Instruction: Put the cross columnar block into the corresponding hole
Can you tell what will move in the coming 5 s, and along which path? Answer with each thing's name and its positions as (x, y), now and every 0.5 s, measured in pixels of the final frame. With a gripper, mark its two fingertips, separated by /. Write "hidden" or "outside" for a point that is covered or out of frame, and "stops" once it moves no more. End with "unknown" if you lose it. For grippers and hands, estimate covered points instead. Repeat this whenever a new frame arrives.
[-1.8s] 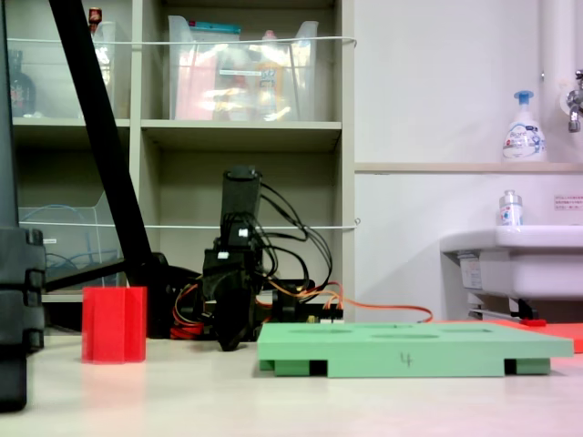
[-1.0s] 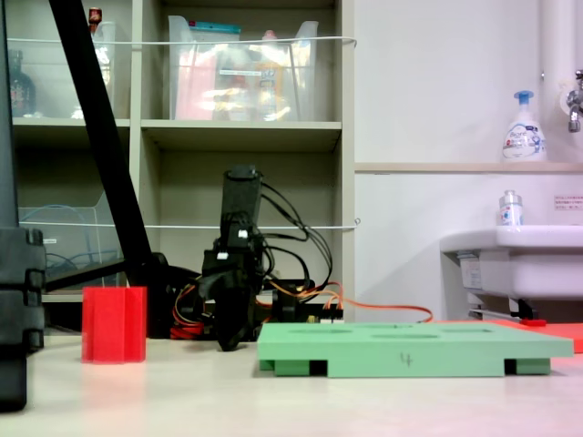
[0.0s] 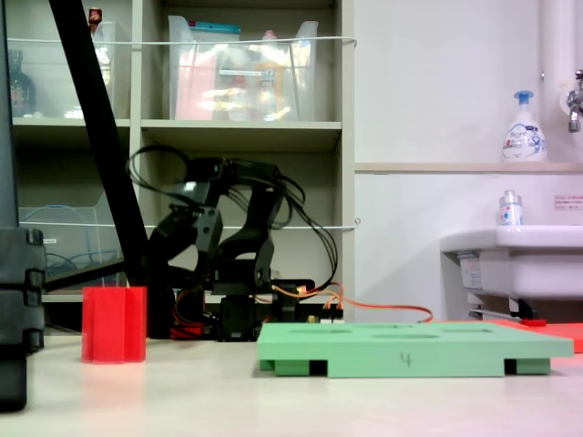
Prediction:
red cross-shaped block: (114, 325) (114, 325) (114, 325) (114, 325) (115, 325) (118, 325) (135, 311) (173, 276) (234, 248) (318, 264) (377, 281)
gripper: (193, 309)/(198, 296) (163, 245)/(165, 233) (163, 265)/(167, 265) (172, 278)/(178, 293) (173, 283)/(179, 298) (172, 288)/(178, 300) (173, 304)/(179, 317) (176, 288)/(184, 299) (222, 245)/(272, 239) (298, 249)/(359, 249) (326, 267)/(382, 272)

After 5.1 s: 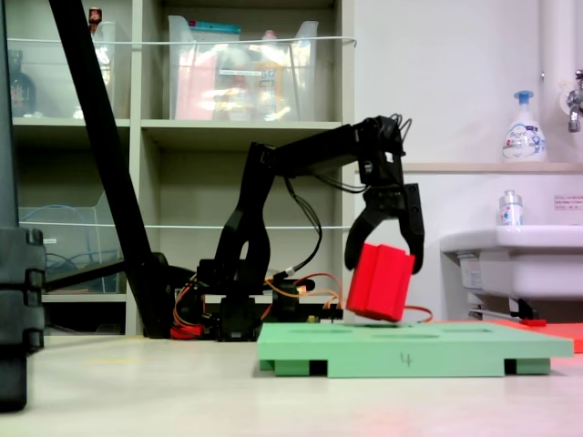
red cross-shaped block: (380, 282) (383, 290) (383, 291) (387, 292) (389, 295) (387, 295) (383, 295) (379, 293) (377, 290) (376, 286) (377, 284)
gripper: (328, 269)/(384, 274) (331, 277)/(386, 283) (334, 280)/(389, 286) (338, 283)/(392, 289) (333, 286)/(388, 293) (328, 293)/(384, 302) (310, 292)/(367, 302) (307, 292)/(364, 302) (313, 290)/(370, 299) (324, 279)/(380, 285) (323, 270)/(379, 275)

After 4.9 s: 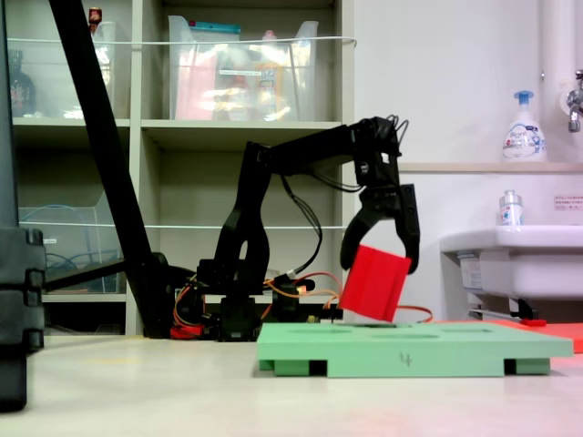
red cross-shaped block: (374, 283) (389, 287) (394, 289) (393, 291) (388, 291) (389, 291) (387, 290) (387, 290) (390, 296) (388, 302) (387, 308)
gripper: (323, 269)/(378, 273) (341, 274)/(397, 278) (343, 280)/(399, 284) (335, 288)/(391, 295) (332, 288)/(383, 295) (328, 289)/(382, 297) (331, 288)/(383, 294) (336, 286)/(387, 291) (339, 288)/(389, 292) (335, 291)/(387, 295) (319, 297)/(378, 304)

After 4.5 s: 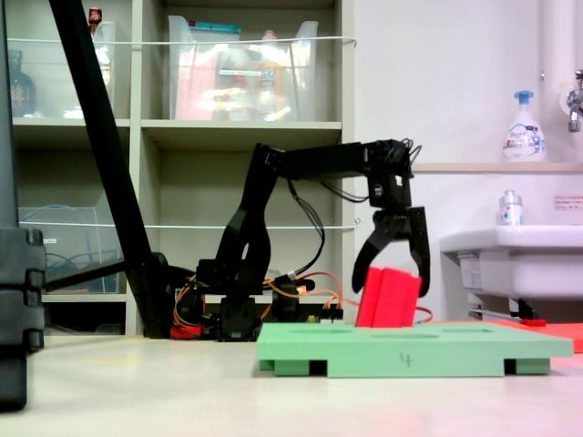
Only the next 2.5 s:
red cross-shaped block: (388, 302) (387, 308) (385, 313) (383, 319) stops
gripper: (335, 291)/(387, 295) (319, 297)/(378, 304) (300, 265)/(372, 268) (255, 233)/(297, 202) (242, 358)/(254, 330) (243, 389)/(251, 360)

